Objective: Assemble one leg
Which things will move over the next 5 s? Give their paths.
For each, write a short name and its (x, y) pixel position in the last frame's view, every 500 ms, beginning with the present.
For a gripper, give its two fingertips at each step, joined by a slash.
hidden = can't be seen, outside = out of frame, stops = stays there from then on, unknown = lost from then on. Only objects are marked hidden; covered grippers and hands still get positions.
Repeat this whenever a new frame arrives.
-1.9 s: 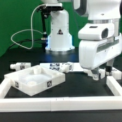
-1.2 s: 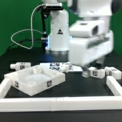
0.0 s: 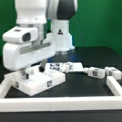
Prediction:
white square tabletop: (35, 79) (35, 79) (35, 79) (54, 81) (70, 84) (79, 87) (86, 88) (89, 89) stops
gripper: (26, 79)/(39, 73) (13, 90)/(26, 82) (18, 88)/(23, 85) (34, 86)/(36, 86) (53, 94)/(54, 93) (53, 93)/(55, 93) (63, 92)/(64, 92) (63, 92)/(67, 92) (75, 74)/(94, 74) (82, 73)/(102, 72) (103, 64)/outside

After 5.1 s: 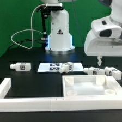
white table leg with tags: (113, 73) (113, 73) (113, 73) (113, 73) (113, 73) (113, 73) (111, 68) (107, 56) (106, 49) (109, 49) (110, 54)
gripper: (103, 65)/outside (107, 61)/outside (115, 63)/outside (113, 65)/outside (111, 67)/outside (111, 73)/outside (113, 74)/outside (114, 56)/(121, 56) (104, 48)/(112, 47) (106, 41)/(115, 39) (106, 49)/(115, 47)

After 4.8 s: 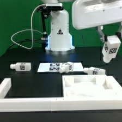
white table leg with tags: (111, 48) (109, 63) (110, 70) (109, 74) (112, 76) (112, 79) (111, 81) (111, 82) (111, 82) (111, 82) (110, 82)
gripper: (107, 41)/(117, 39) (104, 53)/(114, 52) (103, 58)/(113, 57) (103, 64)/(112, 63) (107, 65)/(116, 64) (106, 67)/(116, 65) (106, 71)/(115, 70) (105, 72)/(117, 70) (107, 68)/outside (102, 77)/outside (105, 76)/(116, 74)

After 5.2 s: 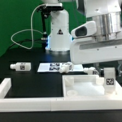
gripper: (105, 77)/(116, 76) (104, 75)/(110, 76) (103, 74)/(116, 76) (100, 75)/outside (105, 78)/outside (107, 77)/(117, 77) (106, 76)/(113, 78) (104, 76)/(120, 78) (102, 77)/outside (103, 78)/outside (106, 77)/(116, 78)

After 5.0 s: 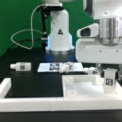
gripper: (106, 77)/(116, 78) (109, 77)/(114, 80) (103, 76)/outside (102, 78)/outside (107, 78)/(117, 77) (105, 77)/(115, 78) (106, 76)/(109, 79) (108, 76)/(109, 79) (105, 76)/(121, 81) (101, 78)/outside (107, 78)/(117, 79)

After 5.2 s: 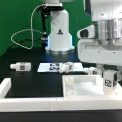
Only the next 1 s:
gripper: (107, 78)/(116, 79) (112, 78)/(115, 81) (113, 78)/(113, 81)

